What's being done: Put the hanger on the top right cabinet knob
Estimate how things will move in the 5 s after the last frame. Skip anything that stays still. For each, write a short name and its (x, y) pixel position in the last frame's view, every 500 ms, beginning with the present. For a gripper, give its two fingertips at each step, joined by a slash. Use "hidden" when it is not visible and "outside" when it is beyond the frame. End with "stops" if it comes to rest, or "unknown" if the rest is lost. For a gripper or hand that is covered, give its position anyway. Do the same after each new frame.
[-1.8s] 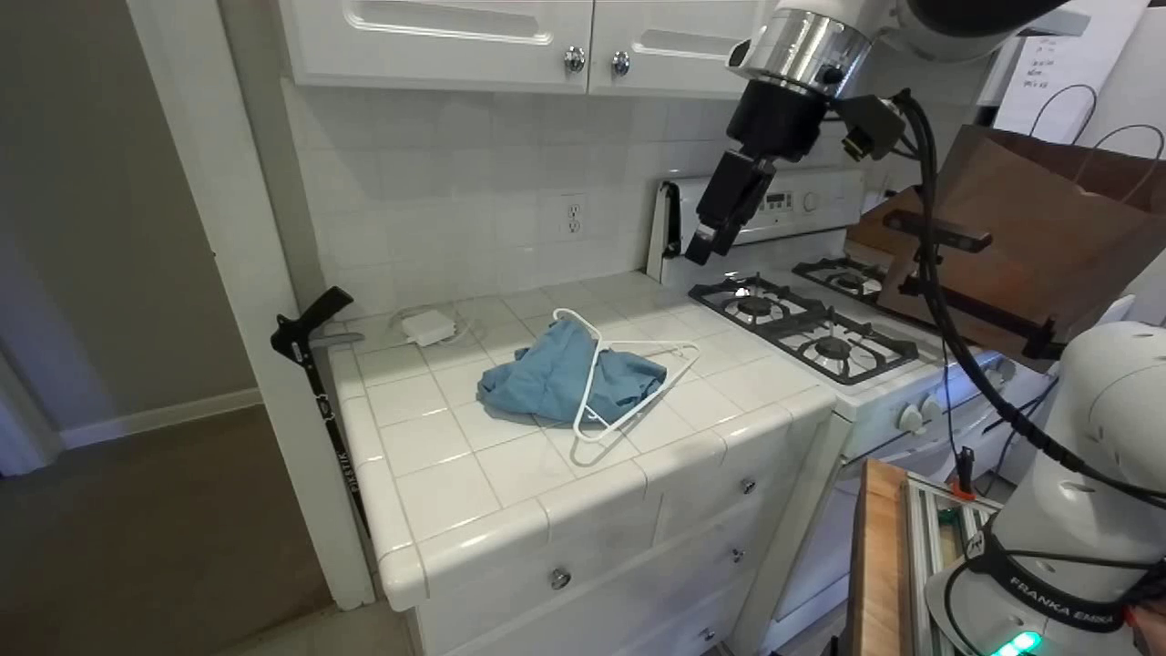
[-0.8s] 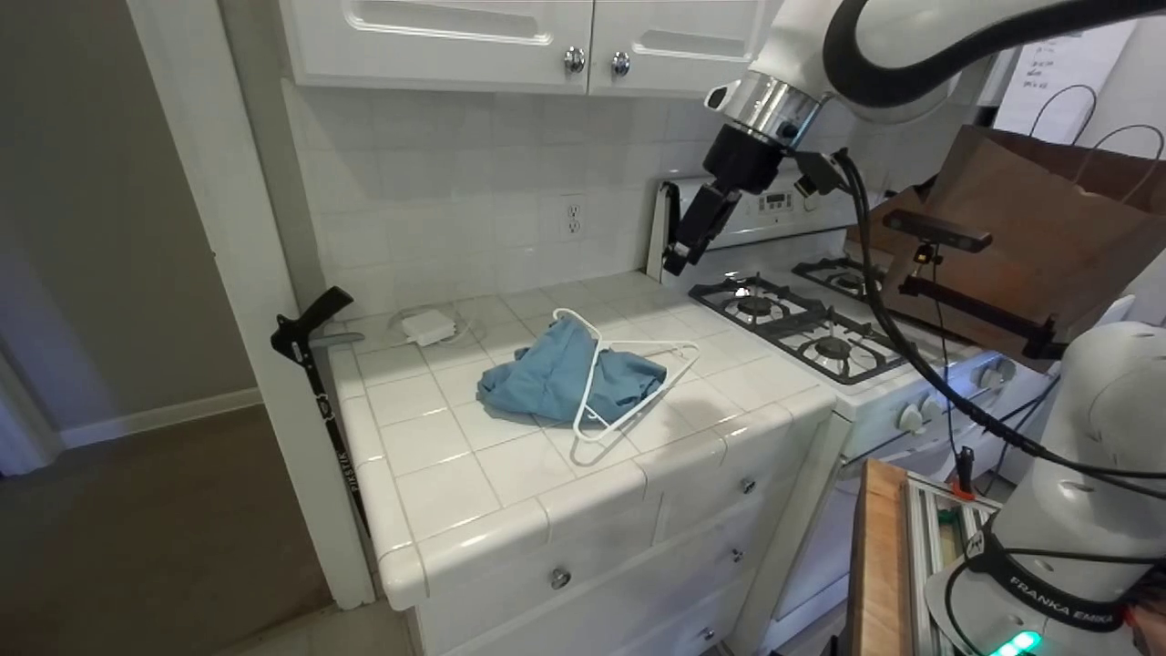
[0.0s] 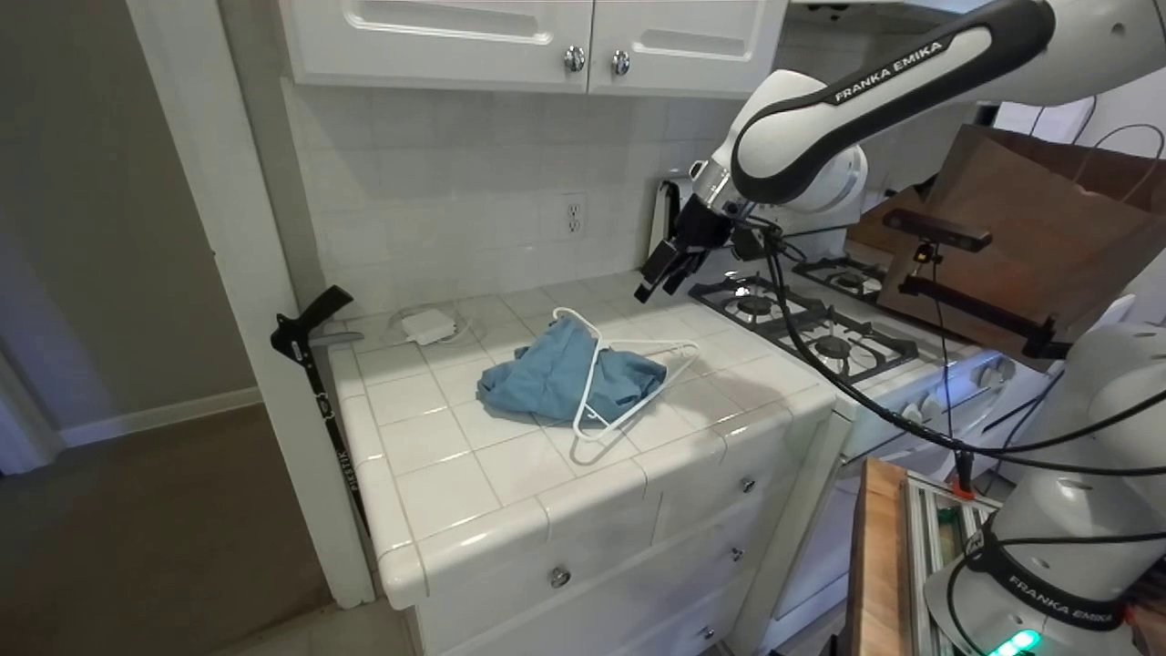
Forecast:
white plastic hanger: (621, 372) (621, 372) (621, 372) (621, 372) (621, 372) (621, 372) (621, 372) (624, 369) (638, 353) (651, 337) (670, 321)
gripper: (667, 292)/(642, 300) (668, 312)/(638, 320) (667, 314)/(636, 321) (652, 316)/(620, 321) (629, 324)/(607, 328) (613, 323)/(590, 326) (608, 333)/(592, 336) (598, 335)/(592, 336) (595, 328)/(591, 328) (619, 290)/(616, 290) (649, 279)/(646, 279)

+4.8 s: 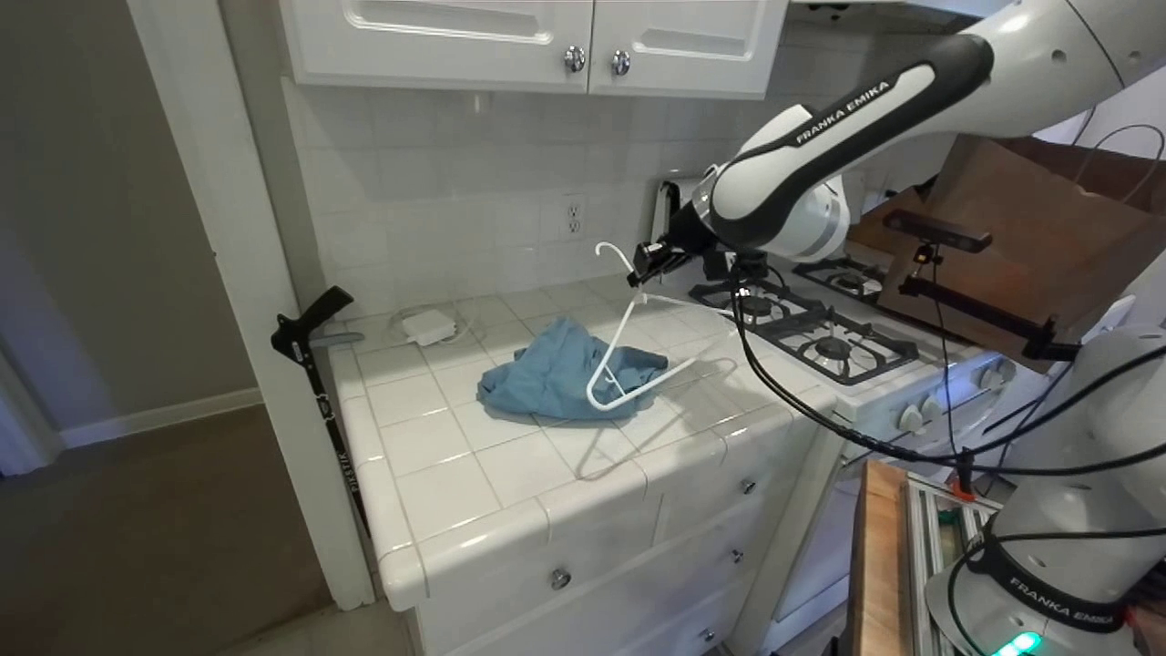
white plastic hanger: (659, 328) (685, 312) (677, 259) (668, 202) (665, 163) (651, 150) (632, 148) (619, 156) (610, 157) stops
gripper: (634, 282)/(631, 283) (678, 270)/(675, 270) (669, 210)/(665, 210) (659, 145)/(655, 145) (683, 109)/(678, 109) (665, 98)/(660, 97) (640, 98)/(635, 97) (626, 107)/(621, 106) (625, 115)/(614, 115) (639, 106)/(603, 103) (650, 128)/(604, 121)

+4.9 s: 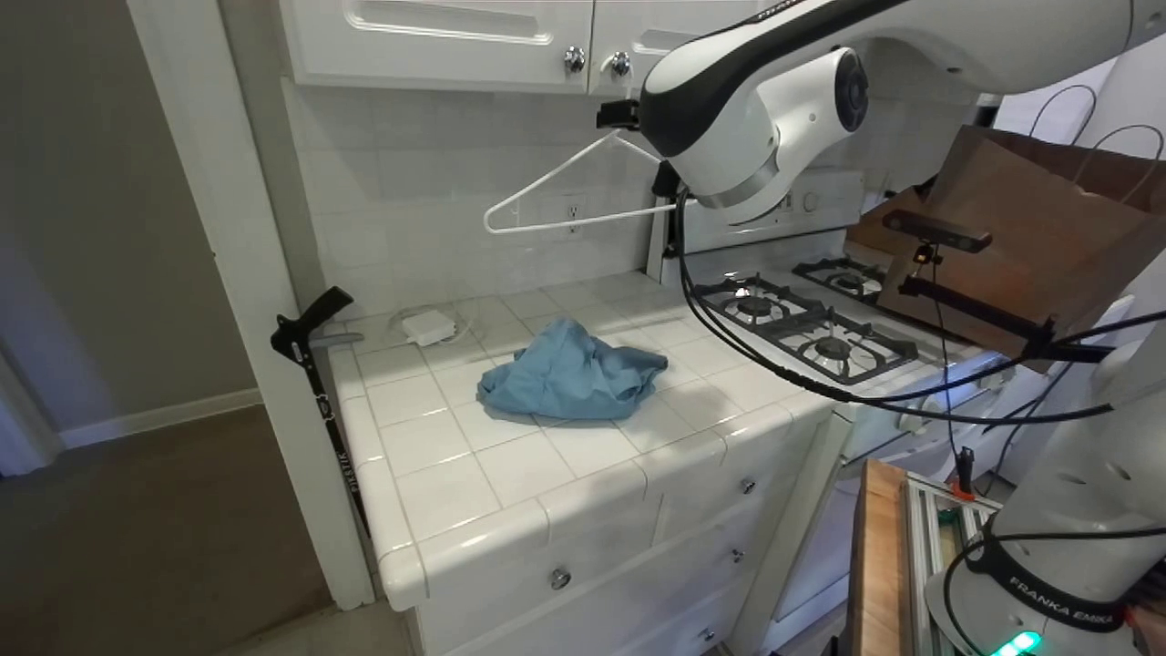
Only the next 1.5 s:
gripper: (646, 126)/(600, 119) (669, 197)/(626, 199) (669, 298)/(630, 309) (674, 340)/(634, 358)

